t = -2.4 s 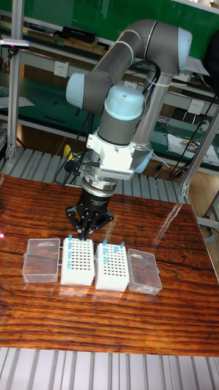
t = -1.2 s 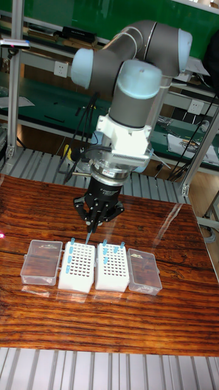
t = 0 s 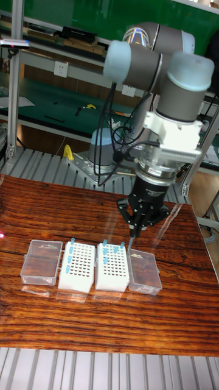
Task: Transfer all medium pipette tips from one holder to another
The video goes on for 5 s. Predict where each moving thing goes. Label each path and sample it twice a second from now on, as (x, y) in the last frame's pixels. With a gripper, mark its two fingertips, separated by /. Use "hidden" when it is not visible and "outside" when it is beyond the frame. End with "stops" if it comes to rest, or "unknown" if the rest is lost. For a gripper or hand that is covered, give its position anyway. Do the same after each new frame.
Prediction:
blue pipette tip: (131, 243) (130, 245) (129, 246) (127, 248) (126, 250) (125, 250) (125, 251) (124, 252) (124, 253) stops
black two-finger gripper: (132, 237)/(137, 238) (131, 239)/(136, 240) (130, 241)/(135, 242) (128, 243)/(133, 244) (127, 244)/(132, 245) (126, 245)/(131, 246) (126, 246)/(130, 247) (125, 247)/(130, 248) (124, 247)/(130, 248) (123, 247)/(130, 248) (107, 246)/(115, 247)

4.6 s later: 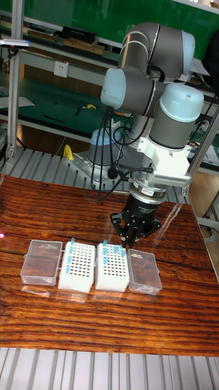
black two-finger gripper: (123, 247)/(130, 248) (103, 246)/(111, 247) (82, 244)/(92, 245) (66, 243)/(77, 244) (67, 239)/(79, 240) (69, 239)/(80, 240) (69, 240)/(78, 241) (69, 238)/(79, 239) (69, 236)/(80, 238) (67, 235)/(78, 236) (67, 238)/(78, 239)

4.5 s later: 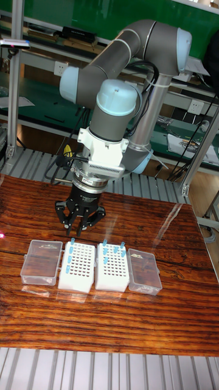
blue pipette tip: (73, 242) (73, 242) (73, 242) (73, 242) (73, 242) (72, 242) (72, 242) (73, 240) (76, 239) (91, 236) (103, 236)
black two-finger gripper: (67, 235)/(78, 236) (67, 238)/(78, 239) (67, 241)/(77, 242) (68, 242)/(77, 243) (69, 243)/(76, 245) (69, 243)/(75, 244) (69, 242)/(74, 243) (70, 240)/(76, 241) (75, 237)/(80, 238) (90, 232)/(96, 233) (102, 231)/(107, 232)

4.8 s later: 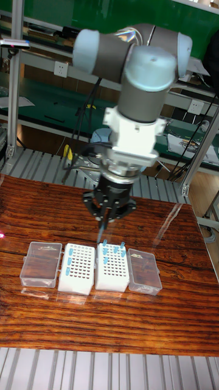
blue pipette tip: (101, 234) (107, 240) (113, 246) (119, 252) (118, 252) (118, 252) (118, 253) (119, 254) (119, 255) stops
black two-finger gripper: (100, 229)/(105, 230) (106, 235)/(111, 236) (112, 241)/(117, 242) (118, 247)/(123, 248) (118, 247)/(123, 248) (117, 247)/(122, 248) (118, 249)/(123, 250) (119, 250)/(124, 251) (118, 251)/(124, 252) stops

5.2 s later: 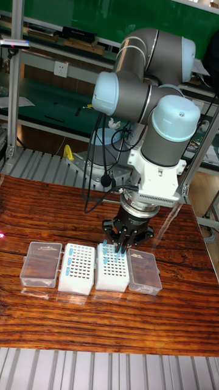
black two-finger gripper: (117, 252)/(123, 254) (115, 253)/(122, 254) (114, 253)/(121, 254) (103, 255)/(112, 256) (79, 257)/(90, 258) (63, 251)/(76, 252) (61, 247)/(74, 248) (64, 246)/(77, 247) (65, 249)/(77, 250) (65, 252)/(76, 252) (66, 253)/(76, 254)

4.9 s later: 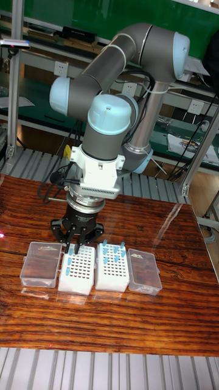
blue pipette tip: (71, 252) (71, 252) (72, 251) (76, 251) (88, 252) (99, 253) (105, 255) (107, 260) (110, 265) stops
black two-finger gripper: (66, 253)/(76, 254) (67, 253)/(76, 254) (69, 252)/(75, 253) (74, 251)/(80, 252) (86, 250)/(92, 251) (99, 249)/(104, 250) (105, 250)/(110, 251) (107, 255)/(113, 256) (110, 260)/(116, 261) (111, 262)/(116, 263) (109, 262)/(115, 263)

